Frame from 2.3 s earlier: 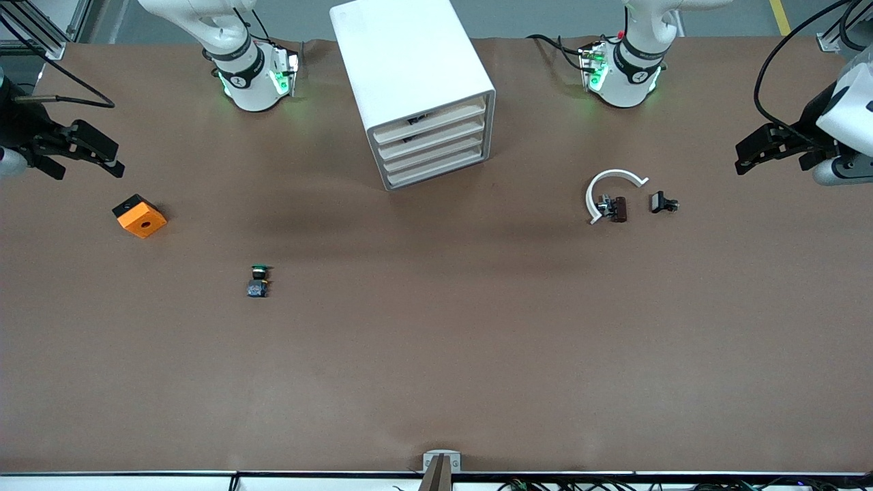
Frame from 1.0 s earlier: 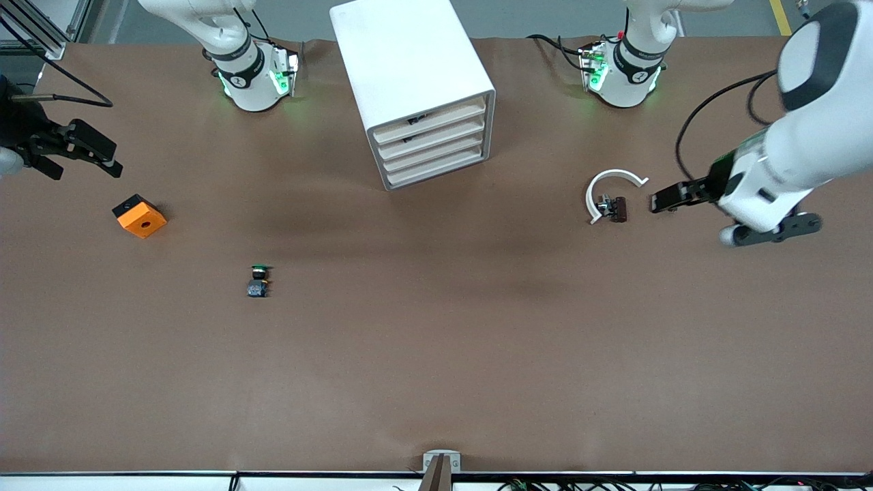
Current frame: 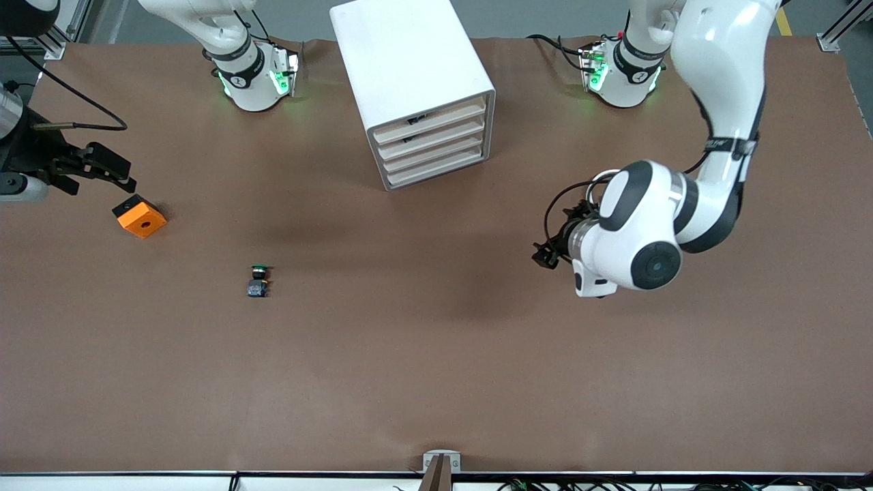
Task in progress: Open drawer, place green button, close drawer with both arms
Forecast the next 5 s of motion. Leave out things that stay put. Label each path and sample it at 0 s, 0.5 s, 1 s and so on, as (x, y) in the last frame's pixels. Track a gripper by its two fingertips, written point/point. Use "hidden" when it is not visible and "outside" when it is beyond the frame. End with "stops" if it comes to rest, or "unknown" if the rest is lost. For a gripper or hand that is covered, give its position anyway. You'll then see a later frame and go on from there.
green push button: (259, 281) (259, 281) (259, 281) (259, 281) (259, 281) (257, 280) (253, 278) (252, 274) (280, 242) (296, 224) hidden
white drawer: (434, 160) (434, 160) (434, 160) (434, 160) (434, 160) (434, 160) (434, 160) (434, 160) (438, 167) (442, 173) (445, 179)
robot's left gripper: (537, 245)/(564, 213) (518, 247)/(531, 212) (499, 241)/(510, 208) (482, 234)/(490, 202) (462, 215)/(467, 187) (437, 181)/(437, 161) (432, 161)/(432, 145) (432, 151)/(432, 147) (438, 168)/(438, 164) (445, 200)/(445, 196) (458, 232)/(458, 214)
robot's right gripper: (78, 189)/(131, 187) (81, 199)/(133, 198) (132, 249)/(178, 247) (192, 271)/(234, 273) (217, 290)/(255, 291) (232, 292)/(267, 292) (247, 289)/(266, 289) (239, 284)/(256, 284) (243, 257)/(262, 258) (325, 209)/(342, 217) (389, 176)/(402, 189)

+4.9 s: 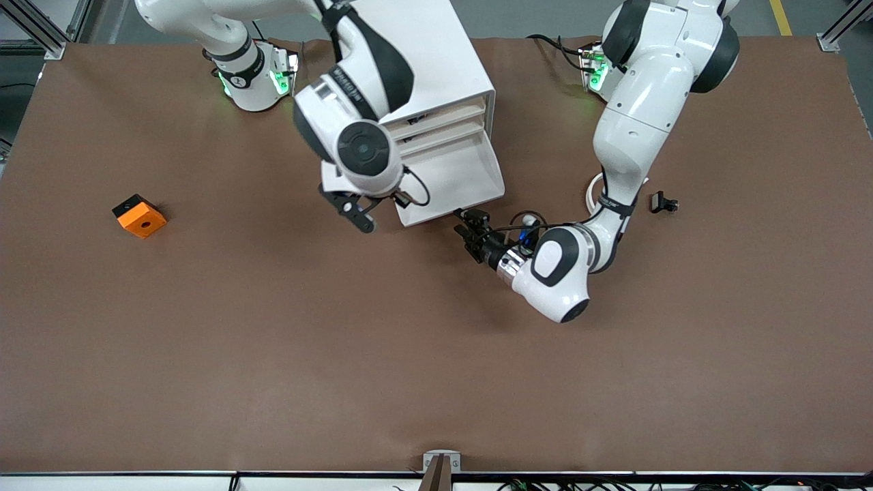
white drawer: (445, 179) (445, 179) (445, 179) (445, 179) (445, 179) (445, 179) (445, 179) (445, 179) (445, 179) (443, 176) (436, 163)
robot's left gripper: (455, 225)/(455, 211) (481, 262)/(480, 231) (527, 296)/(528, 259) (564, 299)/(568, 259) (582, 295)/(604, 256) (552, 297)/(588, 276) (519, 285)/(556, 271) (498, 263)/(535, 254) (475, 235)/(511, 230) (453, 216)/(486, 214) (438, 186)/(471, 184)
robot's right gripper: (379, 180)/(392, 192) (420, 176)/(430, 189) (423, 176)/(434, 190) (406, 148)/(431, 181) (255, 120)/(301, 146) (130, 148)/(180, 153) (112, 171)/(160, 172) (65, 161)/(118, 164) (41, 156)/(96, 160) stops

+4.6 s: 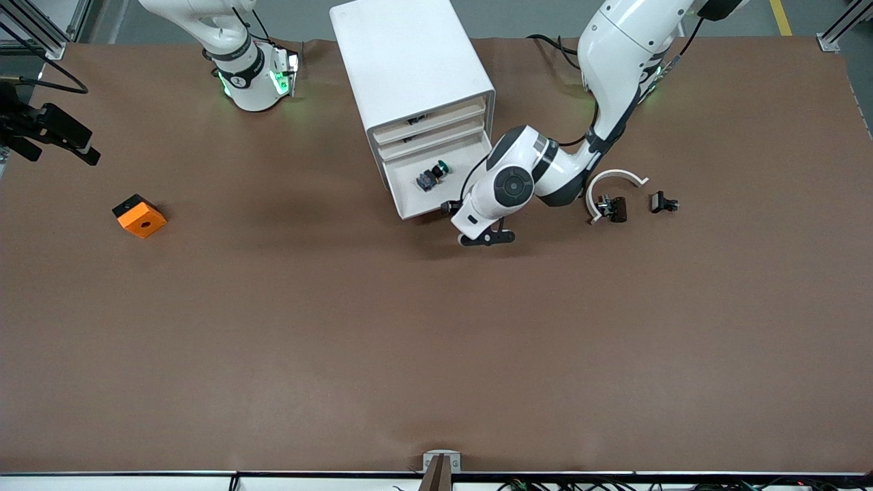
robot's left gripper: (449, 210)/(482, 207) (435, 179)/(468, 177) (429, 166)/(462, 163) (443, 211)/(477, 204) (548, 273)/(587, 263) (608, 269)/(653, 259) (642, 257)/(690, 246) (686, 245)/(739, 236) (712, 239)/(767, 229) (737, 212)/(795, 203) (739, 193)/(798, 185)

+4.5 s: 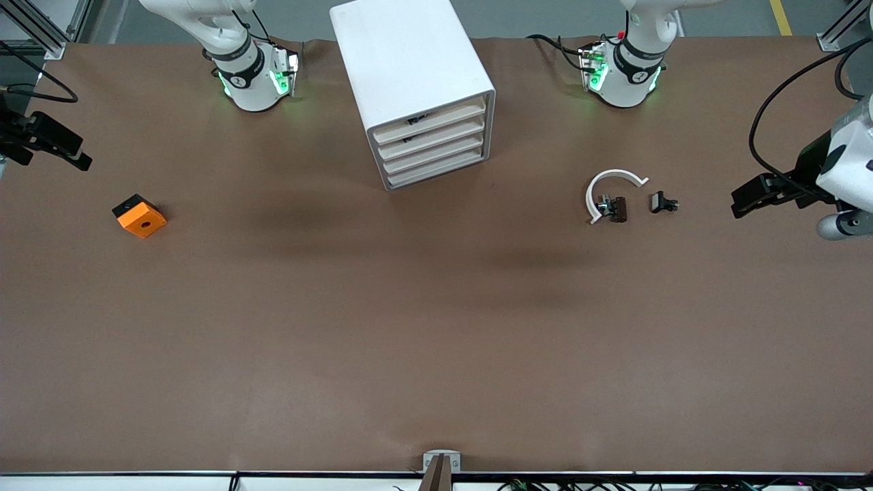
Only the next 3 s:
robot's left gripper: (737, 212)/(795, 203) (739, 193)/(798, 185) (735, 189)/(794, 183) (736, 177)/(795, 171) (720, 149)/(777, 145) stops

